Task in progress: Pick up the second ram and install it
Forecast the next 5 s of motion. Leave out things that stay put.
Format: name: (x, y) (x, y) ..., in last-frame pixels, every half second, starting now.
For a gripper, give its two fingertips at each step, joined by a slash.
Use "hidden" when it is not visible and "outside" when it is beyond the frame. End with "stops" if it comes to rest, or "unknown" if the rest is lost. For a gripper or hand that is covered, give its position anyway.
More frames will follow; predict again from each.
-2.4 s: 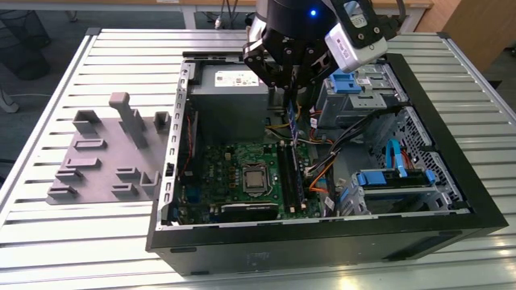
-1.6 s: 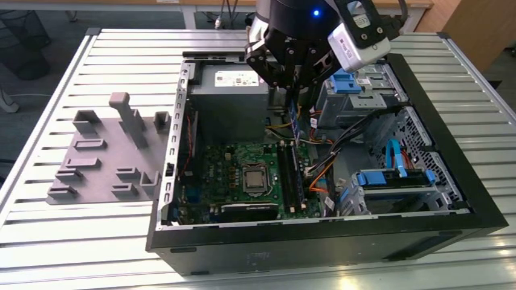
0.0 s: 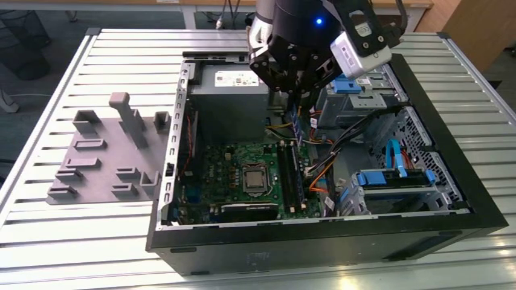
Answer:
blue RAM stick: (296, 121) (297, 122) (297, 125) (297, 127) (296, 129) (296, 131) (295, 132) (295, 133) stops
gripper: (291, 108)/(288, 108) (292, 109)/(289, 109) (292, 111)/(289, 111) (292, 113)/(289, 113) (291, 115)/(289, 115) (291, 117)/(288, 117) (291, 118)/(288, 118) stops

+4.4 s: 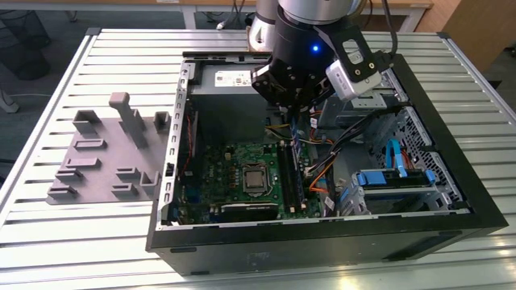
blue RAM stick: (294, 135) (294, 136) (294, 138) (294, 139) (293, 139) (293, 140) (293, 141) (293, 142) (293, 143) stops

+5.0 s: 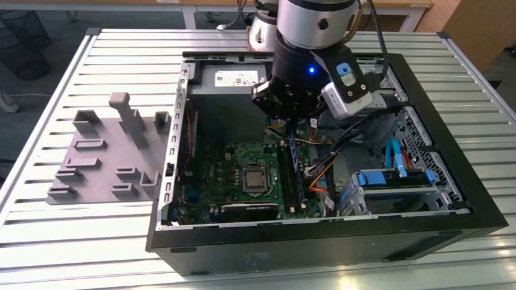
blue RAM stick: (293, 147) (294, 149) (294, 150) (294, 151) (293, 153) (293, 155) (292, 157) (292, 159) (291, 161) (291, 163) (290, 165)
gripper: (289, 130)/(286, 131) (289, 133)/(287, 133) (290, 134)/(288, 134) (290, 135)/(288, 135) (289, 138)/(287, 138) (289, 140)/(286, 140) (288, 142)/(286, 142) (288, 145)/(285, 145) (287, 147)/(285, 147) (287, 150)/(284, 150) (286, 153)/(284, 153)

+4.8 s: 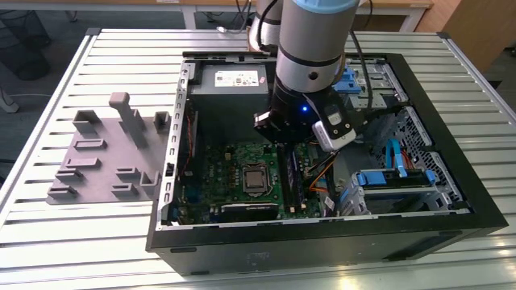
blue RAM stick: (290, 164) (290, 167) (290, 169) (289, 171) (289, 172) stops
gripper: (286, 152)/(284, 152) (286, 154)/(284, 154) (285, 156)/(283, 156) (286, 159)/(284, 159) (286, 161)/(284, 161) (286, 163)/(284, 163) stops

